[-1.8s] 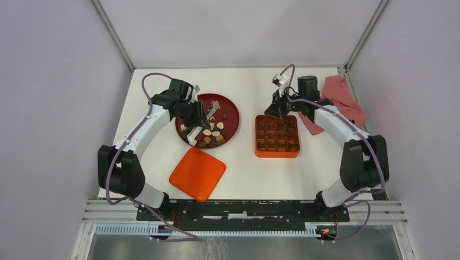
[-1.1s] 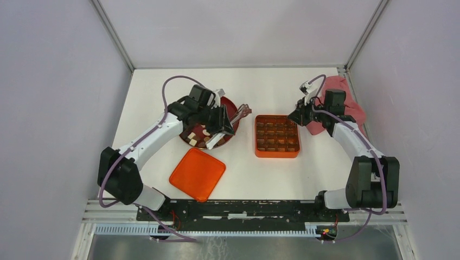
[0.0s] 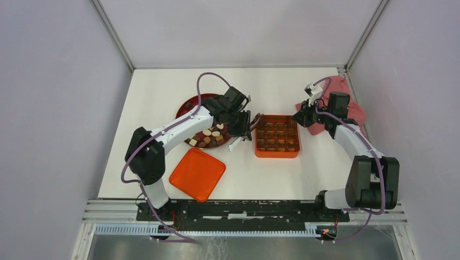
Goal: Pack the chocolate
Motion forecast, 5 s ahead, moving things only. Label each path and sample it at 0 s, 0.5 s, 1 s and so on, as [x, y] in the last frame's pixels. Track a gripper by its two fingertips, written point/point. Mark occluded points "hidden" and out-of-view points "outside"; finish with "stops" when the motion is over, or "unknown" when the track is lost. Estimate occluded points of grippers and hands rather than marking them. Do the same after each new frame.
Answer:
metal tongs with white handle: [246, 131] [247, 130] [247, 130] [243, 128] [221, 123] [215, 120] stops
robot's left gripper: [246, 139]/[251, 139] [247, 137]/[252, 137] [246, 138]/[252, 138] [245, 132]/[250, 132] [216, 126]/[222, 126] [211, 128]/[218, 128] stops

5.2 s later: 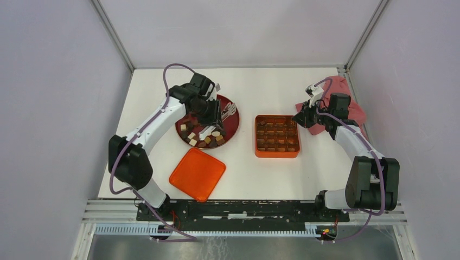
metal tongs with white handle: [217, 121] [243, 125] [253, 127] [255, 128] [255, 128] [256, 127] [227, 125] [216, 128] [213, 131] stops
dark chocolate piece: [231, 108] [260, 110] [267, 113] [269, 116] [269, 119] [270, 123] stops
robot's left gripper: [218, 129]/[223, 129] [247, 133]/[252, 133] [253, 134]/[258, 135] [254, 136]/[259, 137] [254, 136]/[260, 137] [255, 134]/[261, 135] [228, 129]/[234, 129] [211, 139]/[218, 139] stops

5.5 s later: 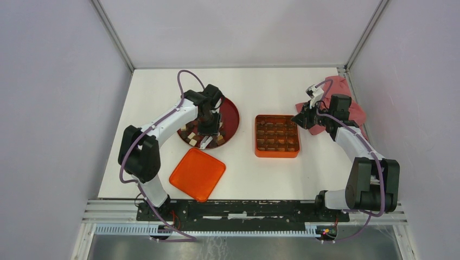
metal tongs with white handle: [213, 132] [214, 129] [216, 126] [217, 122] [245, 125] [264, 130] [268, 133] [270, 135] [270, 136] [270, 136] [263, 132]
white chocolate piece: [220, 124] [223, 119] [227, 114] [231, 108] [260, 109] [277, 111] hidden hidden hidden hidden hidden
robot's left gripper: [210, 141]/[217, 141] [210, 140]/[216, 140] [208, 136]/[215, 136] [217, 130]/[223, 129] [250, 131]/[256, 131] [264, 136]/[271, 137] [266, 138]/[273, 139] [267, 139]/[274, 141] [267, 141]/[274, 143] [266, 141]/[274, 143] [267, 136]/[274, 137]
robot's right gripper: [291, 119]/[292, 118] [291, 118]/[292, 118] [291, 118]/[292, 118] [291, 118]/[292, 118] [299, 117]/[300, 117] stops

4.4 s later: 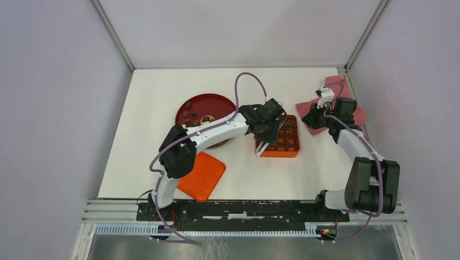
metal tongs with white handle: [270, 136] [270, 134] [233, 126] [208, 129] [201, 132] [201, 132] [201, 131] [201, 132] [201, 132] [201, 131] [204, 129]
robot's left gripper: [266, 141]/[275, 143] [268, 138]/[275, 140] [240, 131]/[247, 132] [203, 134]/[210, 134] [198, 140]/[205, 140] [199, 140]/[205, 140] [199, 138]/[205, 138] [199, 139]/[205, 139] [200, 141]/[206, 141] [200, 137]/[205, 137] [202, 134]/[207, 133]

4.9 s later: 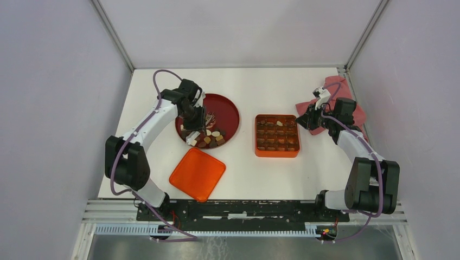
metal tongs with white handle: [201, 129] [226, 131] [252, 132] [269, 132] [272, 132] [272, 134] [271, 133] [247, 128] [208, 127] [197, 129] [194, 129]
white chocolate piece: [211, 119] [241, 119] [270, 119] [289, 118] [289, 118] [288, 121] stops
robot's left gripper: [201, 135]/[206, 135] [216, 133]/[220, 131] [253, 137]/[256, 137] [269, 139]/[274, 140] [270, 140]/[275, 141] [270, 140]/[275, 141] [270, 139]/[276, 141] [251, 132]/[256, 133] [200, 137]/[206, 137] [189, 137]/[196, 139] [188, 134]/[194, 135]
robot's right gripper: [296, 119]/[297, 119] [296, 119]/[297, 119] [303, 119]/[304, 119] [305, 119]/[307, 118] [305, 119]/[307, 119] [305, 119]/[307, 119] [304, 119]/[306, 119] [298, 119]/[301, 118] stops

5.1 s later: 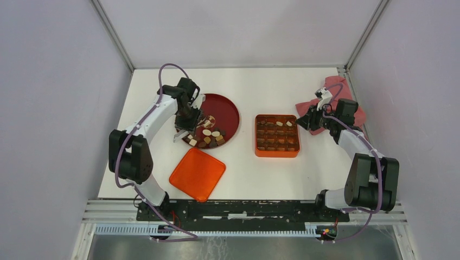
brown chocolate piece: [204, 121] [204, 121] [204, 121] [204, 121] [204, 121] [205, 121] [206, 121] [208, 121] [210, 120] [212, 117] [215, 114]

